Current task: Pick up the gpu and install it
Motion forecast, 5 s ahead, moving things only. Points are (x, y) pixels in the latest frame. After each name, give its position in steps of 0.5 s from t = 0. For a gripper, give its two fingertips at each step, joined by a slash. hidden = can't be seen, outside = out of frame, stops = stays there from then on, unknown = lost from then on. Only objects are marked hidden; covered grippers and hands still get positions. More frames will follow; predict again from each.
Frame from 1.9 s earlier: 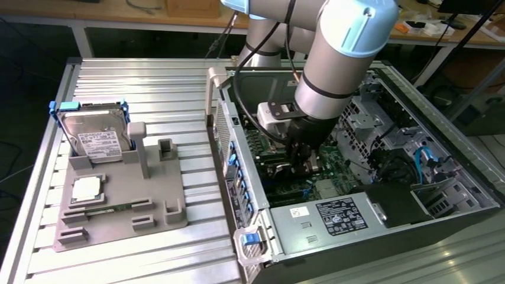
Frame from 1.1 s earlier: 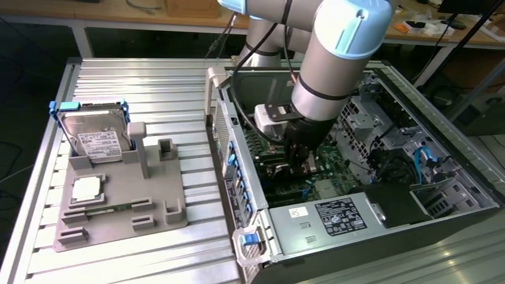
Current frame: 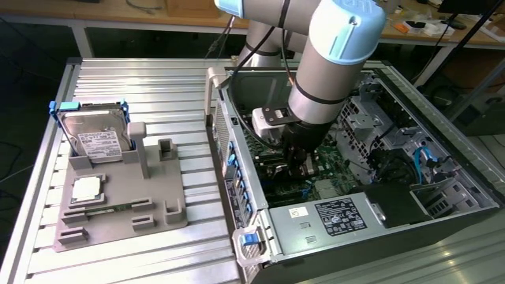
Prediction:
gripper: (285, 166)/(288, 173) (284, 164)/(288, 175) (285, 164)/(288, 174) (286, 162)/(290, 172) (288, 159)/(292, 169) (289, 157)/(294, 168) (290, 154)/(295, 168) (287, 153)/(294, 170) (285, 158)/(288, 167) (283, 160)/(285, 165) (283, 162)/(283, 162)

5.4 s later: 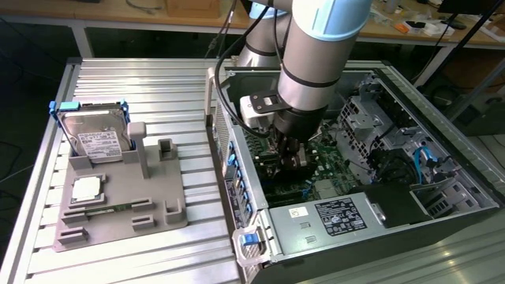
gripper: (283, 162)/(283, 162) (283, 162)/(283, 162) (283, 162)/(283, 162) (281, 162)/(281, 163) (274, 163)/(274, 164) (271, 164)/(271, 164) (269, 164)/(269, 164) (267, 167)/(267, 167) (267, 167)/(267, 168) (267, 167)/(267, 167) (269, 161)/(269, 162)

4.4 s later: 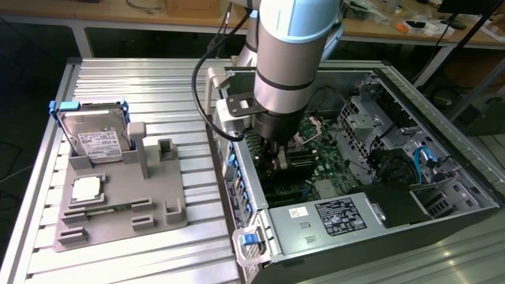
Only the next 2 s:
gripper: (267, 167)/(267, 168) (268, 163)/(268, 163) (270, 158)/(270, 159) stops

